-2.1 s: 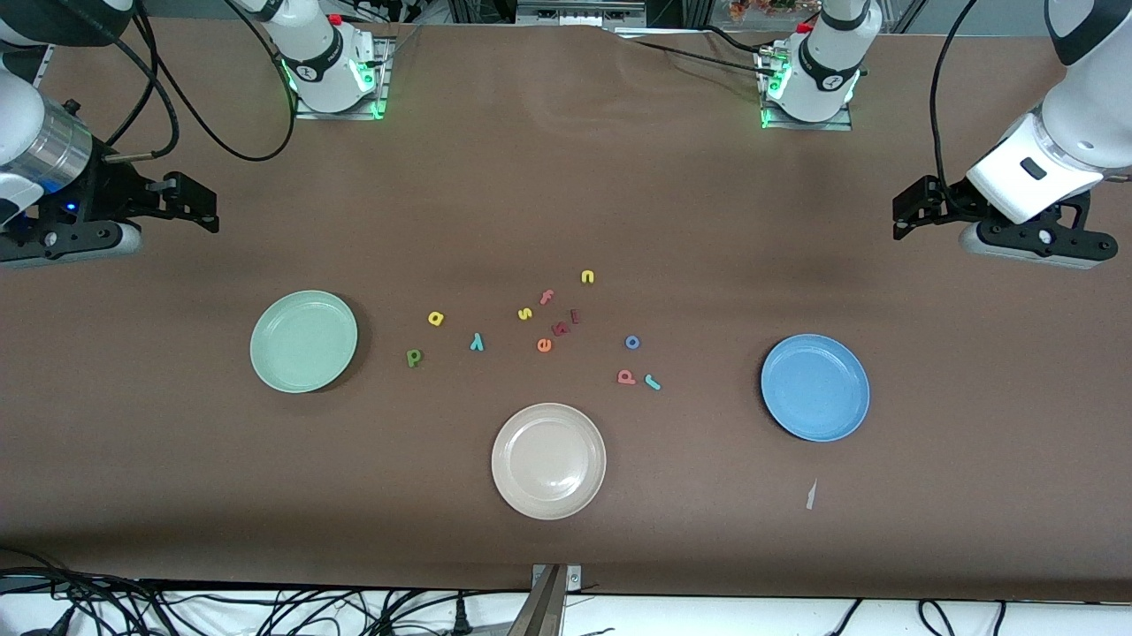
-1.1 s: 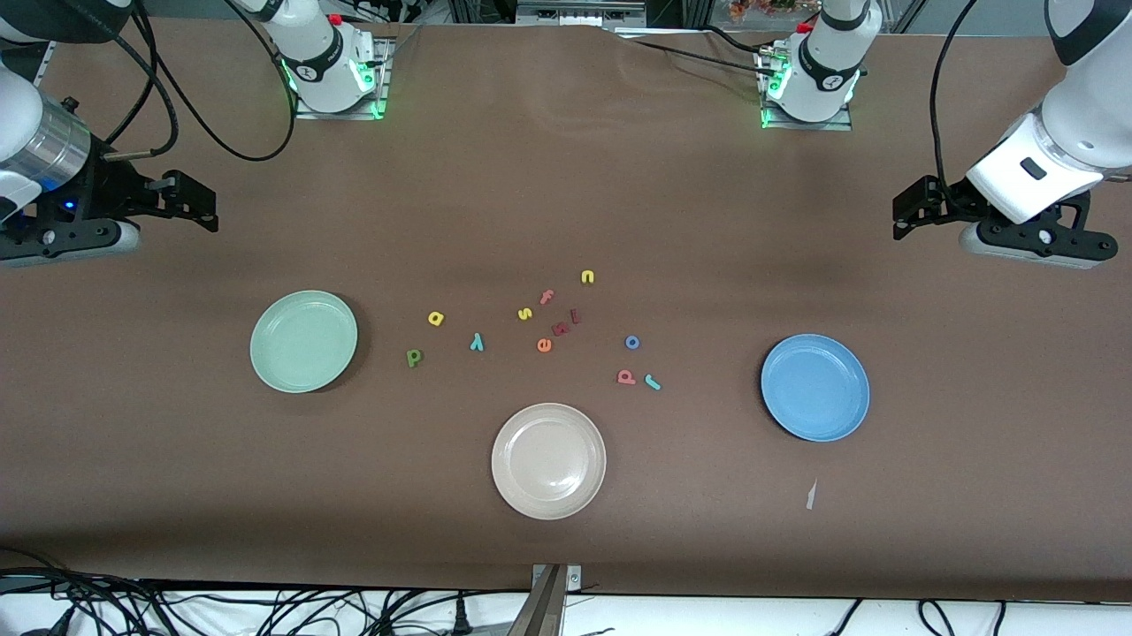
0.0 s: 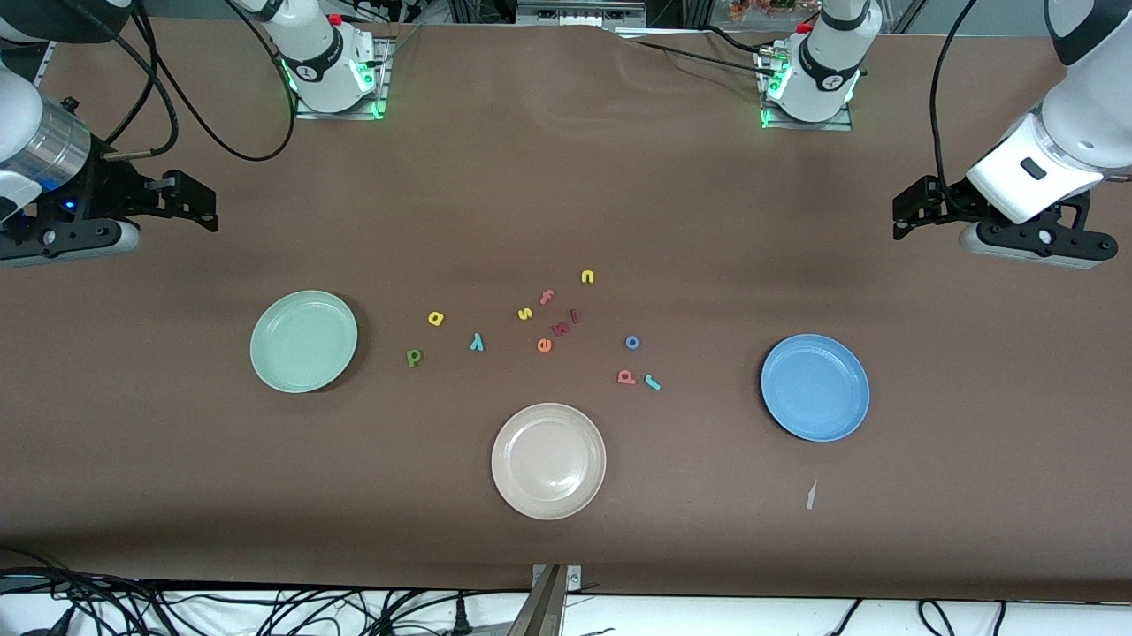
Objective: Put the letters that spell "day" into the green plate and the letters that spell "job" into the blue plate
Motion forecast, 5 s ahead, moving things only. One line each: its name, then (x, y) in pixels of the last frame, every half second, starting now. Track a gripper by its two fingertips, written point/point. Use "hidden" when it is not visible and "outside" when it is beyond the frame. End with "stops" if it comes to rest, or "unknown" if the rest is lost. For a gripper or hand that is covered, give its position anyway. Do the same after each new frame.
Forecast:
robot's left gripper: (897, 233)/(968, 243) (897, 233)/(968, 243) (897, 232)/(968, 242) (897, 232)/(967, 242) (897, 232)/(967, 242) (897, 232)/(967, 242) (897, 232)/(967, 242) (889, 235)/(958, 246) (820, 259)/(881, 275) (691, 302)/(745, 311) (618, 318)/(668, 323)
robot's right gripper: (143, 235)/(213, 226) (143, 235)/(214, 226) (144, 235)/(215, 225) (144, 235)/(215, 225) (146, 235)/(216, 225) (146, 235)/(216, 225) (146, 235)/(216, 225) (146, 234)/(217, 224) (151, 236)/(221, 227) (205, 246)/(272, 234) (278, 279)/(340, 271)

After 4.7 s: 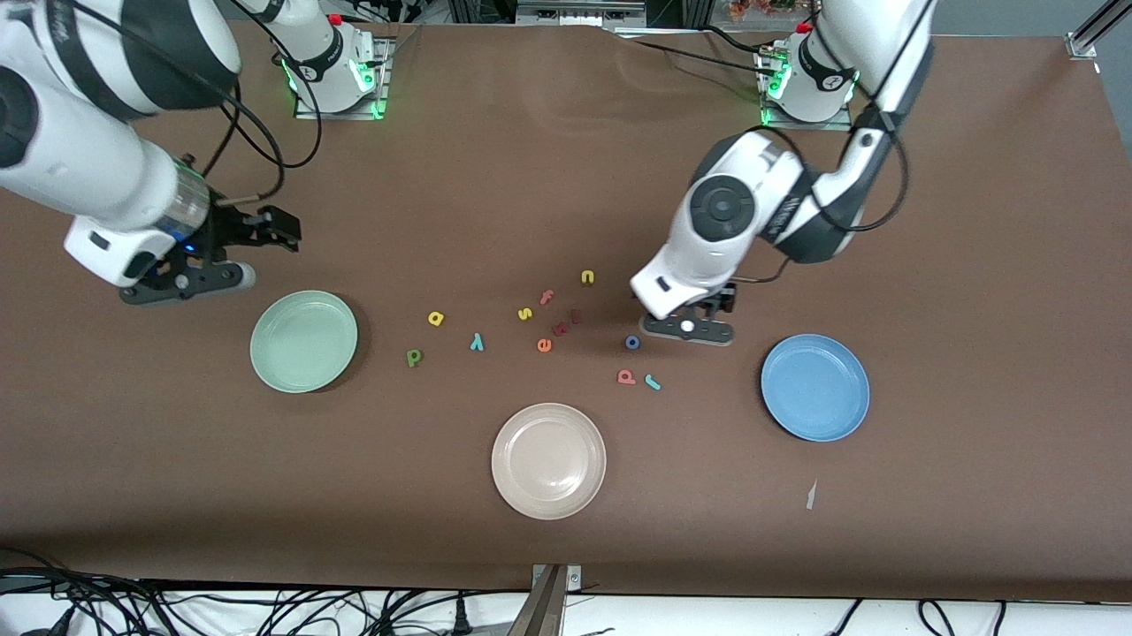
robot's left gripper: (655, 302)/(708, 310) (604, 328)/(652, 334) (609, 337)/(639, 341) (616, 336)/(644, 340) (624, 339)/(645, 343) (641, 340)/(654, 342) (745, 348)/(760, 351) (804, 368)/(820, 375) (757, 361)/(800, 384) (696, 351)/(740, 378) (636, 349)/(669, 384)
robot's right gripper: (226, 257)/(291, 245) (287, 292)/(348, 285) (324, 330)/(378, 323) (356, 341)/(404, 328) (373, 357)/(417, 341) (376, 360)/(420, 344) (388, 358)/(429, 345) (395, 358)/(427, 348) (401, 358)/(423, 351) (406, 358)/(420, 353) (400, 359)/(413, 355)

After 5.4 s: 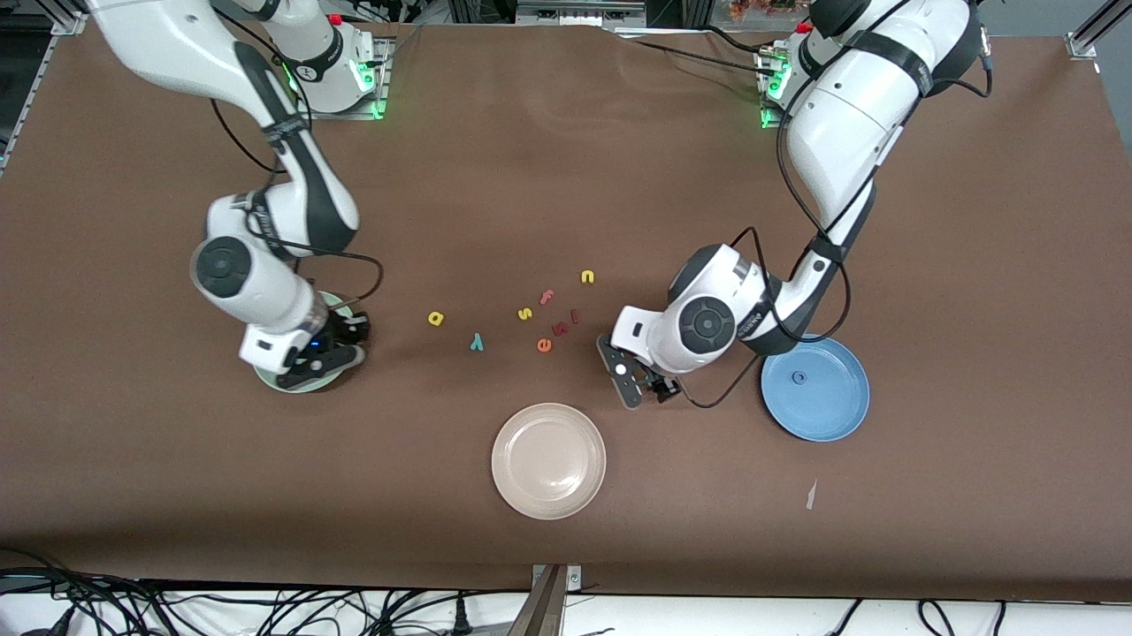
yellow letter a: (435, 318) (435, 318) (435, 318) (435, 318) (435, 318) (435, 318) (435, 318) (435, 318) (435, 318) (418, 318) (365, 319)
robot's left gripper: (631, 342)/(651, 385) (621, 338)/(627, 383) (623, 349)/(629, 393) (619, 366)/(621, 383) (647, 375)/(649, 389) (750, 372)/(756, 387) (783, 372)/(788, 386) (774, 368)/(787, 397) (722, 353)/(752, 393) (678, 364)/(721, 388) (642, 363)/(690, 359)
robot's right gripper: (342, 353)/(355, 348) (289, 349)/(319, 336) (342, 342)/(376, 333) (406, 326)/(439, 328) (414, 322)/(445, 328) (418, 315)/(448, 321) (420, 314)/(448, 320) (422, 313)/(447, 318) (426, 315)/(441, 318) (421, 317)/(434, 318) (340, 317)/(355, 317)

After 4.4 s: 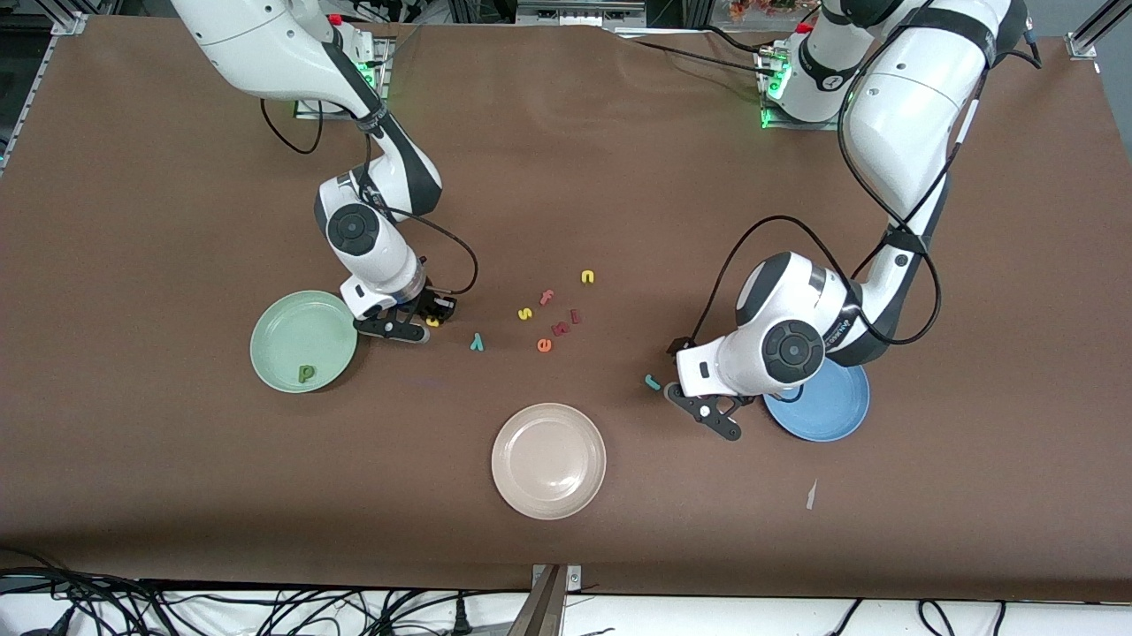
yellow letter a: (435, 318) (374, 320) (349, 318) (333, 316) stops
robot's left gripper: (680, 360)/(721, 388) (659, 368)/(708, 372) (630, 368)/(674, 350) (650, 393)/(687, 365) (636, 392)/(660, 369) (641, 384)/(652, 373) (644, 381)/(649, 376) (679, 362)/(686, 357) (772, 350)/(780, 349) (799, 351)/(817, 350) (779, 355)/(828, 354)
robot's right gripper: (427, 317)/(440, 319) (366, 318)/(381, 318) (308, 318)/(332, 316) (317, 319)/(353, 318) (424, 306)/(458, 310) (446, 319)/(479, 323) (458, 329)/(491, 330) (456, 333)/(489, 332) (460, 334)/(487, 334) stops

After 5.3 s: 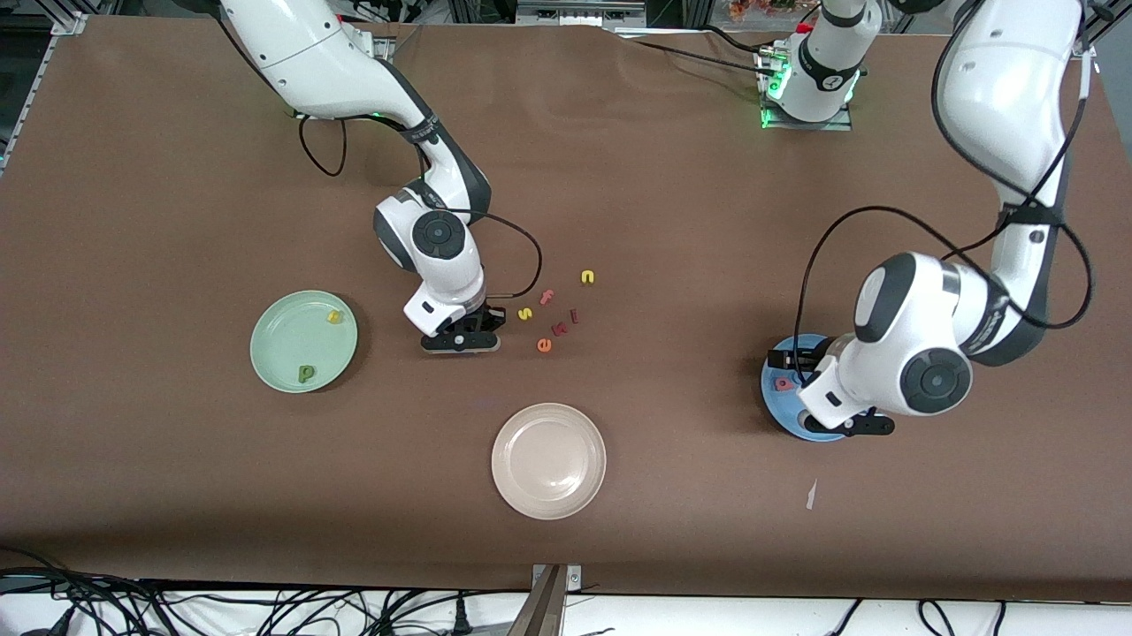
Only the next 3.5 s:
robot's left gripper: (779, 355)/(831, 357) (823, 301)/(890, 313) (872, 257)/(944, 269) (874, 231)/(946, 242) stops
robot's right gripper: (471, 336)/(479, 336) (471, 337)/(476, 337) (452, 345)/(457, 344) (324, 326)/(330, 325) (273, 308)/(306, 301) (249, 287)/(308, 278) (189, 213)/(255, 207) (175, 207)/(240, 203)

